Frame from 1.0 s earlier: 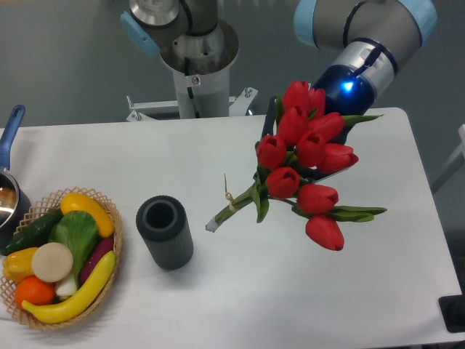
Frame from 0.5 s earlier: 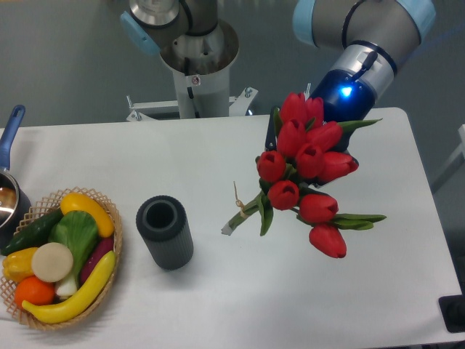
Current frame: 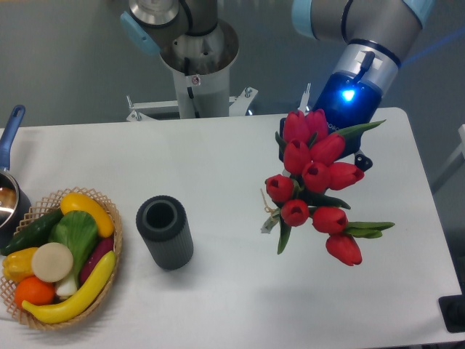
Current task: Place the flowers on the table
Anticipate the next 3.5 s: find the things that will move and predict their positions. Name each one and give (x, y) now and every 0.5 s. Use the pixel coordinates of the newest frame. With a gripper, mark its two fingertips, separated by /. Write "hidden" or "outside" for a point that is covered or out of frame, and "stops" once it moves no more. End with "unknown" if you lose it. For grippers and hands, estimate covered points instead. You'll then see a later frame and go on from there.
bouquet of red tulips: (318, 185) (308, 198) (283, 210) (284, 210) (285, 217) (280, 223) (275, 222) (275, 222)
gripper: (308, 208)/(286, 197) (316, 212)/(295, 203) (304, 214)/(289, 204) (308, 205)/(299, 192) (306, 214)/(299, 201) (300, 223)/(292, 204) (304, 235)/(288, 201) (330, 228)/(307, 192)

